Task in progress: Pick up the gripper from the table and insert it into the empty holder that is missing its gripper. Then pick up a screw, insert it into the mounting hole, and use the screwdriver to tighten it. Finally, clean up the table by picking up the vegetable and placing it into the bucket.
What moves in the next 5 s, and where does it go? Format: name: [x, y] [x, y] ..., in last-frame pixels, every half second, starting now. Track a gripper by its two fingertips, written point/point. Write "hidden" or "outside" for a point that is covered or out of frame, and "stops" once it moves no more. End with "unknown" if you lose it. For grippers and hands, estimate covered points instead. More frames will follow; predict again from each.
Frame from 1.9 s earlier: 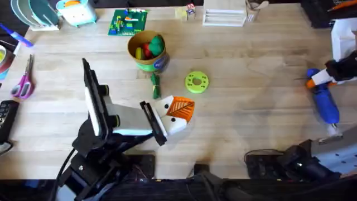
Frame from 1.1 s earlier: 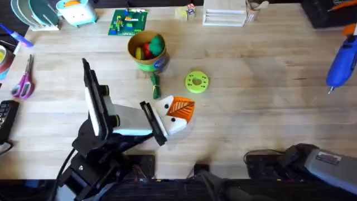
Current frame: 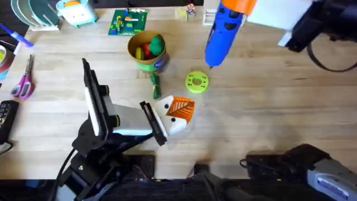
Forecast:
blue electric screwdriver: [226, 25] [192, 34] [162, 42] [153, 45] [151, 48] [151, 49] [150, 51] [148, 48] [176, 20] [233, 23] [240, 45]
right gripper: [223, 2]/[230, 0] [181, 22]/[188, 5] [145, 41]/[152, 12] [137, 48]/[142, 21] [135, 49]/[140, 23] [135, 50]/[139, 24] [134, 52]/[138, 27] [132, 48]/[136, 23] [158, 3]/[166, 0] [217, 18]/[229, 8] [225, 49]/[233, 36]

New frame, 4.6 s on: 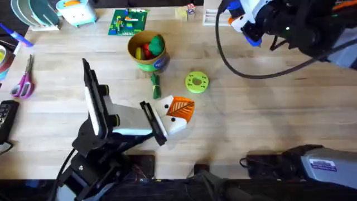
blue electric screwdriver: [244, 23] [239, 50] [237, 49] stops
green toy asparagus bundle: [156, 85] [156, 85] [156, 85] [156, 85] [156, 85] hidden [156, 85] [153, 75] [149, 58] [145, 43] [141, 40]
left gripper: [194, 101]/[195, 103] [194, 101]/[195, 103] [193, 99]/[194, 101] [178, 87]/[193, 100] [155, 75]/[183, 90] [136, 73]/[170, 78] [136, 77]/[168, 77] [138, 70]/[163, 68] [141, 54]/[157, 53] [141, 40]/[151, 41] [137, 38]/[145, 37]
right gripper: [229, 21]/[241, 9] [224, 56]/[231, 42] [217, 44]/[234, 30] [215, 48]/[236, 29] [211, 51]/[234, 31] [208, 52]/[230, 32] stops

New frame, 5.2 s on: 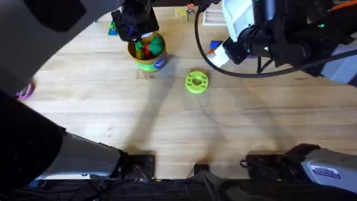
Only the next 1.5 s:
green toy asparagus bundle: [139, 39] [144, 48] stops
left gripper: [136, 37]/[143, 35] [110, 32]/[153, 23] [106, 24]/[147, 25] [118, 32]/[153, 43]
right gripper: [208, 52]/[230, 32] [211, 49]/[238, 27] [224, 49]/[260, 27] [237, 59]/[274, 38]

